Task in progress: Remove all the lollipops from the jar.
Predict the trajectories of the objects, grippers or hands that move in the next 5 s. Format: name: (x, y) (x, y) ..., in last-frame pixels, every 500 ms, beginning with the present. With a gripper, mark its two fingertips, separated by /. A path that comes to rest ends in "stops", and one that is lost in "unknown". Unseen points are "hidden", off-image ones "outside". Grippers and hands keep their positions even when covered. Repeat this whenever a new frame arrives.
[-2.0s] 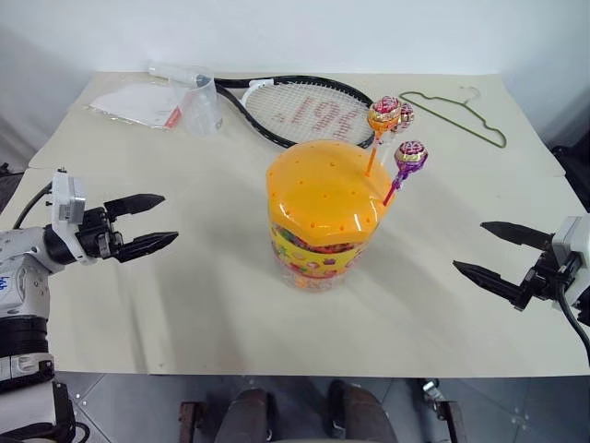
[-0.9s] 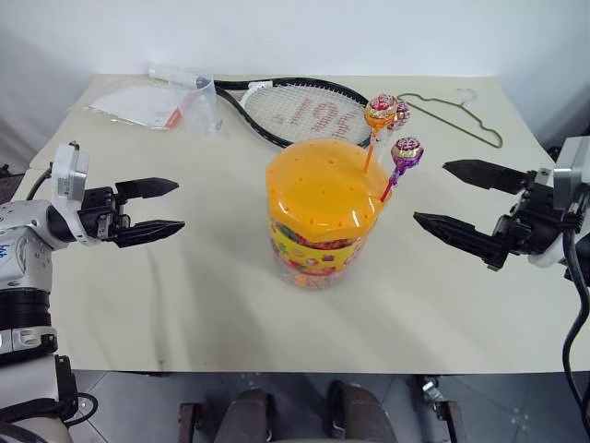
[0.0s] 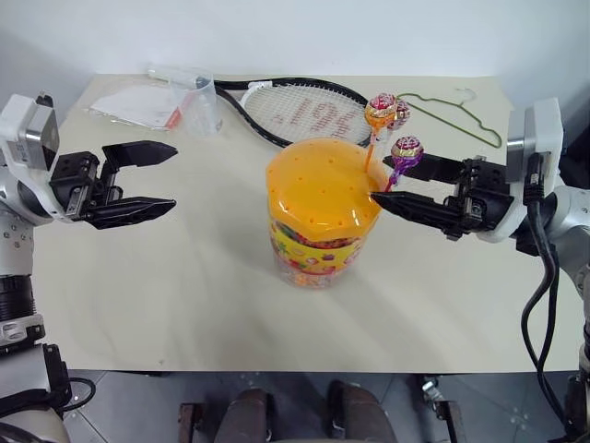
purple lollipop: (402, 165) (401, 144) (463, 85) (496, 205) (498, 254) (486, 260) (478, 257) (478, 257) (473, 254) stops
white and pink lollipop: (394, 126) (389, 120) (394, 123) (390, 122) (390, 122) (390, 122) (387, 121) (385, 120) (381, 119) (401, 78) (473, 70)
orange lollipop: (378, 127) (376, 121) (383, 126) (376, 124) (378, 124) (378, 124) (374, 122) (372, 121) (367, 120) (381, 117) (378, 116)
left gripper: (178, 151)/(176, 202) (178, 151)/(176, 202) (183, 148)/(182, 197) (191, 149)/(191, 197) (190, 155)/(190, 204) (191, 161)/(191, 209) (194, 151)/(194, 200) (195, 155)/(195, 205) (195, 160)/(196, 210) stops
right gripper: (383, 161)/(370, 194) (377, 151)/(373, 160) (432, 95)/(429, 104) (478, 207)/(476, 211) (490, 255)/(488, 258) (513, 243)/(474, 255) (448, 133)/(416, 170) (395, 119)/(374, 161) (374, 117)/(354, 141) (378, 87)/(374, 94) (449, 76)/(445, 83)

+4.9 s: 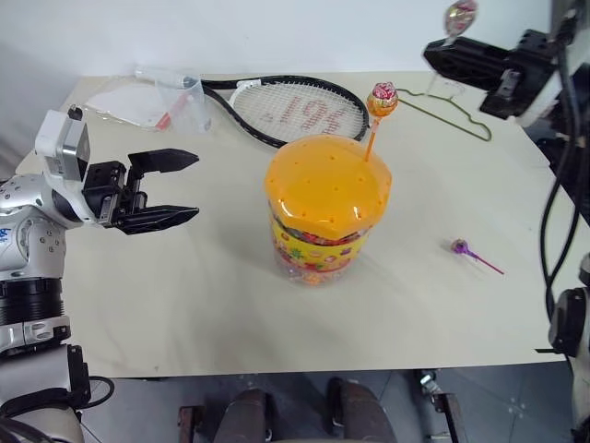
white and pink lollipop: (453, 40) (555, 192) (547, 234) (530, 248) (518, 254) (510, 257) (508, 256) (508, 256) (508, 256) (504, 253) (502, 253)
orange lollipop: (380, 116) (372, 115) (368, 114) (371, 114) (373, 115) (374, 115) (372, 114) (367, 93) (464, 59) (482, 155) (474, 198)
left gripper: (199, 158)/(199, 209) (201, 177)/(196, 228) (190, 172)/(186, 221) (176, 152)/(173, 206) (177, 138)/(175, 194) (183, 129)/(180, 185) (177, 141)/(175, 194) (171, 148)/(171, 198) (171, 151)/(171, 201) (172, 159)/(176, 206) (175, 169)/(181, 215)
right gripper: (427, 45)/(423, 54) (536, 198)/(533, 203) (535, 234)/(532, 237) (537, 243)/(510, 249) (489, 184)/(460, 204) (406, 129)/(383, 164) (347, 116)/(336, 149) (333, 98)/(330, 107) (431, 62)/(428, 69) (465, 156)/(462, 160) (462, 198)/(460, 200)

